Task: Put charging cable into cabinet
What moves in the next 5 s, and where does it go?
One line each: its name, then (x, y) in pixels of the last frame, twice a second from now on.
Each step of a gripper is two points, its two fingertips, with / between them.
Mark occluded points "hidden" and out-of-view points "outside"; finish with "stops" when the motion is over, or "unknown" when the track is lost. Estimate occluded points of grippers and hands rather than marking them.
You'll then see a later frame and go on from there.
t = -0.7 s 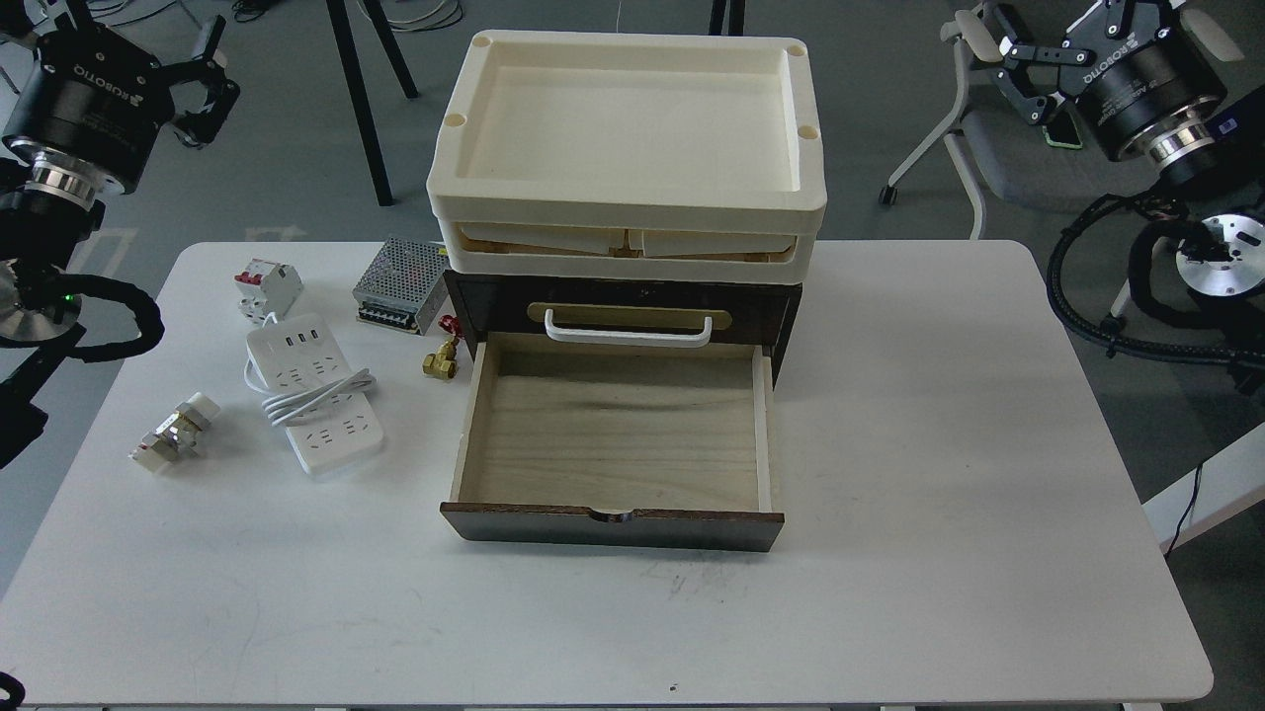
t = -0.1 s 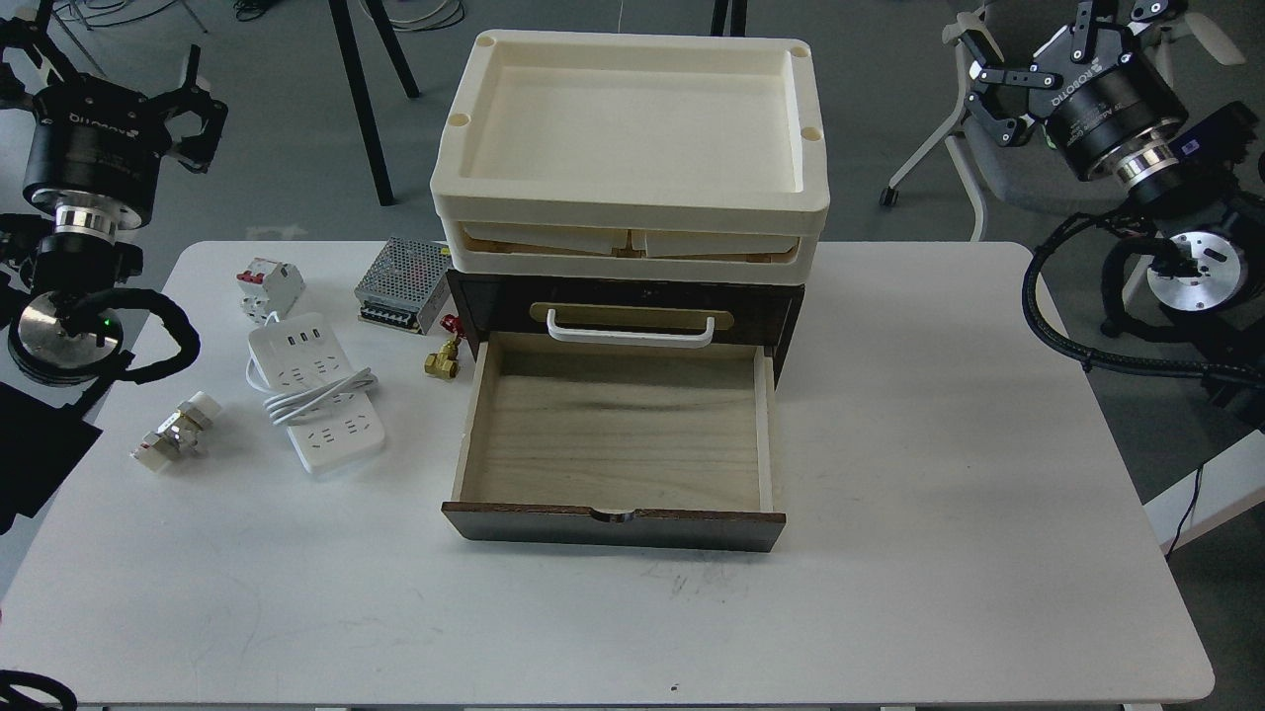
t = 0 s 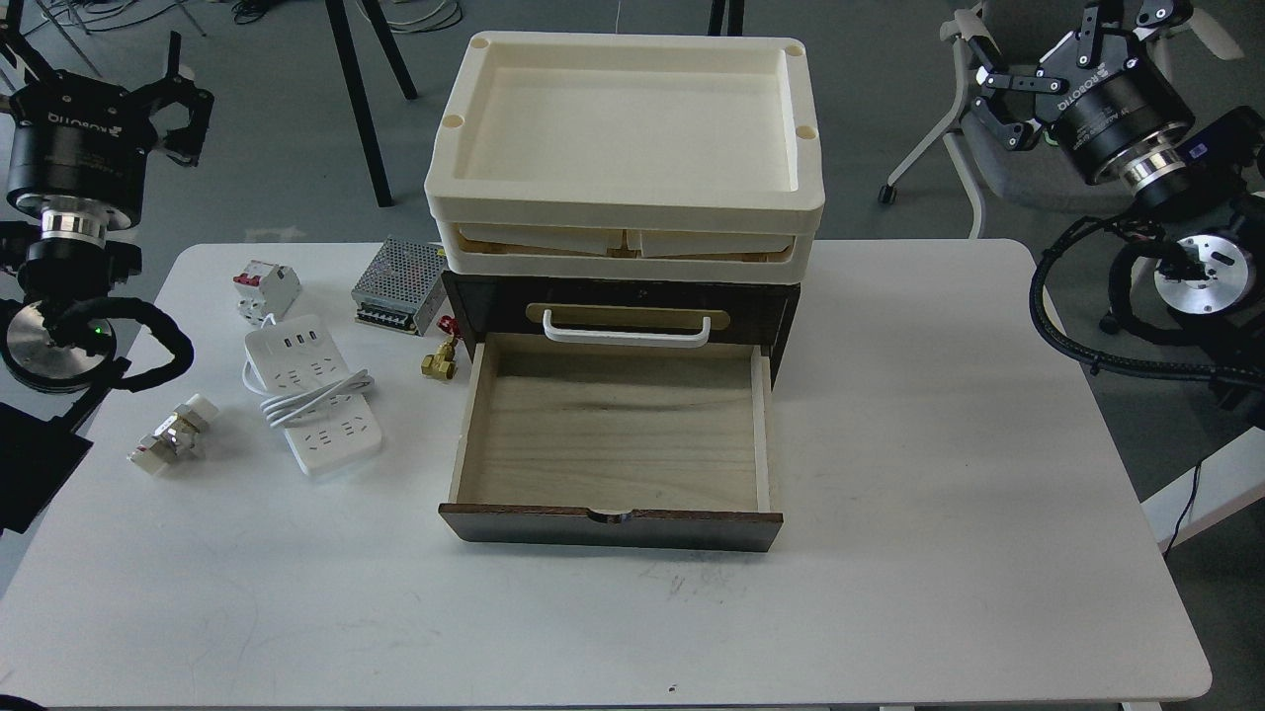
white power strip with coiled cable: (312, 393) (312, 393) (312, 393) (312, 393) (330, 386) (348, 379) (390, 367) (458, 352) (509, 381) (561, 419) (588, 435)
robot's left gripper: outside/(160, 10) outside/(265, 52) (332, 327)/(268, 289) (359, 387)/(303, 342) (343, 401)/(315, 373) (326, 385)/(326, 385) (355, 337)/(355, 337) (430, 326)/(430, 326) (511, 382)/(511, 382) (538, 398)/(538, 398) (580, 406)/(579, 406)
robot's right gripper: outside/(989, 33) outside/(1053, 1) outside/(1059, 64) (1147, 20)/(1048, 105) (1147, 33)/(1049, 117) (1143, 49)/(1046, 132) (1159, 52)/(1061, 135) (1186, 59)/(1088, 141) (1201, 74)/(1104, 155) (1198, 90)/(1103, 170) (1199, 102)/(1104, 180)

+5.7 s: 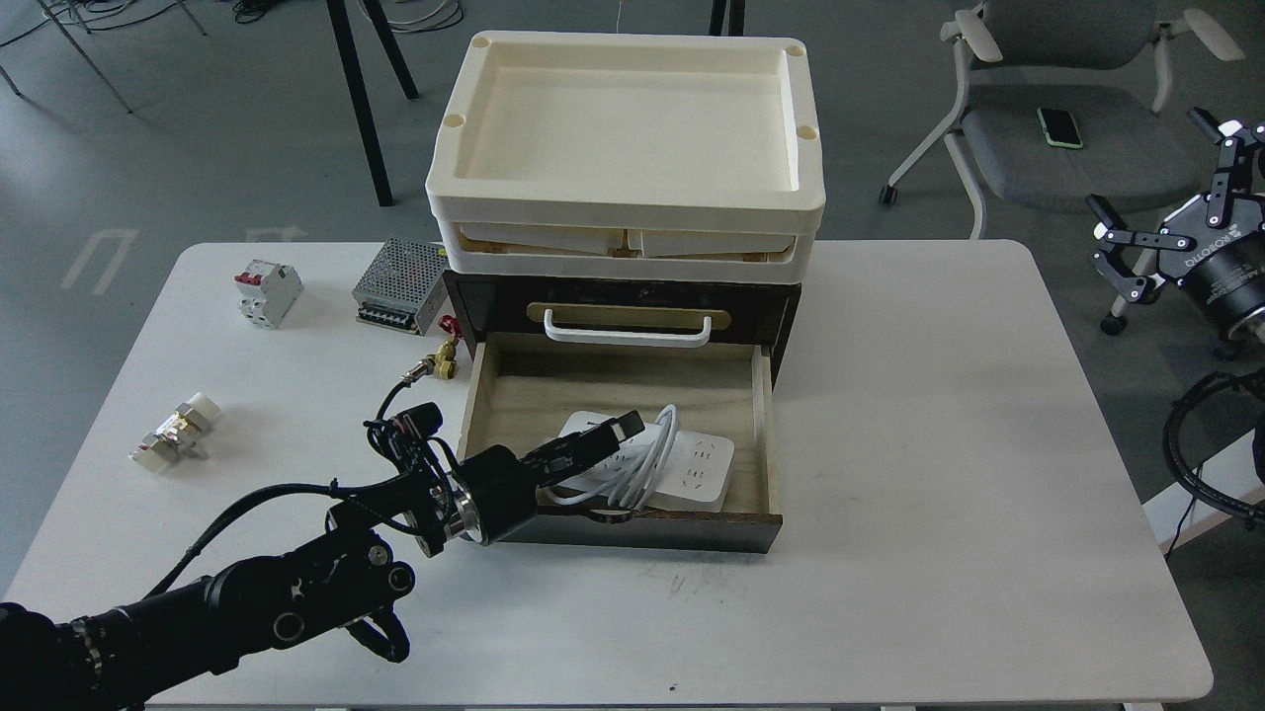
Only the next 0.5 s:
robot's left gripper: (636, 422)/(604, 436) (537, 350)/(511, 373)

